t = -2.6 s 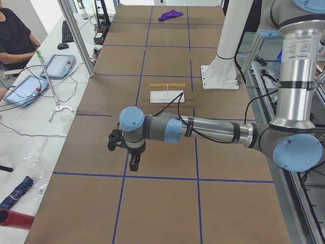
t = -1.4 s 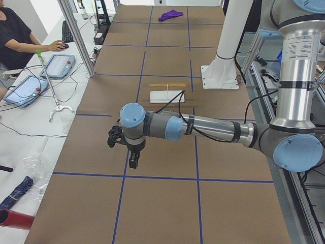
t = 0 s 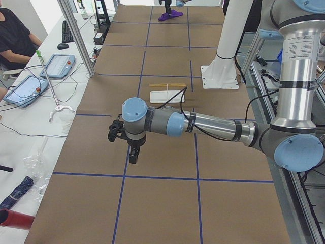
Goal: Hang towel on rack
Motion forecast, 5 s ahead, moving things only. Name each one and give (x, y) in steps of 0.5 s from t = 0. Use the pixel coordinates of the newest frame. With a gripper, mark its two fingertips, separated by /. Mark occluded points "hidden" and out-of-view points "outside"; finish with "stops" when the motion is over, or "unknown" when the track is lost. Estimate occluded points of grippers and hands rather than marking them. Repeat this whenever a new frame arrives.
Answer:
purple towel: (171, 15) (170, 15) (169, 15) (160, 11) (150, 7) (144, 10) (142, 27) (145, 39) (149, 48) (153, 49) (155, 50)
robot's left gripper: (135, 161)/(140, 143) (135, 160)/(140, 143) (134, 160)/(139, 143) (133, 158)/(139, 141) (125, 148)/(133, 132) (117, 128)/(124, 113) (124, 104)/(127, 89) (137, 80)/(136, 66) (148, 63)/(145, 49) (150, 56)/(147, 43) (148, 58)/(146, 45)
robot's right gripper: (169, 18)/(167, 15) (170, 19)/(167, 15) (168, 18)/(167, 18) (162, 13)/(161, 12) (148, 2)/(147, 2) (137, 10)/(136, 10) (140, 29)/(139, 29) (147, 44)/(147, 44) (150, 48)/(150, 47) (155, 51)/(154, 50) (158, 51)/(158, 51)

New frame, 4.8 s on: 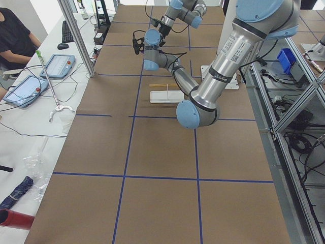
purple towel: (154, 49) (155, 50) (156, 51) (156, 52) (156, 55) (156, 58) (157, 62) (163, 61) (169, 61) (169, 66) (166, 75)
robot's left gripper: (149, 57)/(146, 44) (149, 58)/(146, 45) (150, 56)/(148, 45) (150, 50)/(150, 50) (151, 50)/(151, 49) (152, 48)/(152, 47) (152, 43)/(152, 43) (157, 42)/(157, 42) (165, 45)/(165, 44) (169, 53)/(169, 53) (163, 68)/(163, 68)
robot's right gripper: (157, 51)/(157, 51) (158, 51)/(157, 50) (157, 50)/(157, 50) (157, 50)/(157, 50) (159, 50)/(157, 48) (165, 40)/(161, 35) (159, 23)/(157, 17) (159, 11)/(157, 5) (159, 2)/outside (159, 2)/outside (157, 3)/outside

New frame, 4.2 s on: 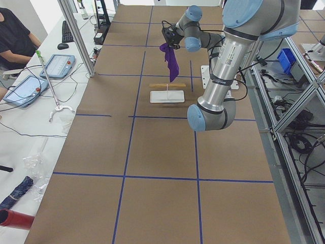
purple towel: (171, 60) (168, 69) (164, 78) (162, 86) (163, 88) (162, 90) stops
robot's left gripper: (168, 47)/(168, 47) (168, 60)/(168, 59) (160, 75)/(160, 74) (158, 84)/(158, 83) (164, 87)/(163, 87) (167, 93)/(162, 88) (166, 95)/(158, 86) (153, 98)/(148, 88) (137, 110)/(137, 99) (122, 133)/(127, 120) (129, 170)/(136, 153)
robot's right gripper: (159, 2)/outside (158, 2)/outside (157, 3)/outside (157, 4)/outside (157, 4)/outside (157, 4)/outside (158, 1)/outside (161, 2)/outside (163, 4)/(162, 0) stops

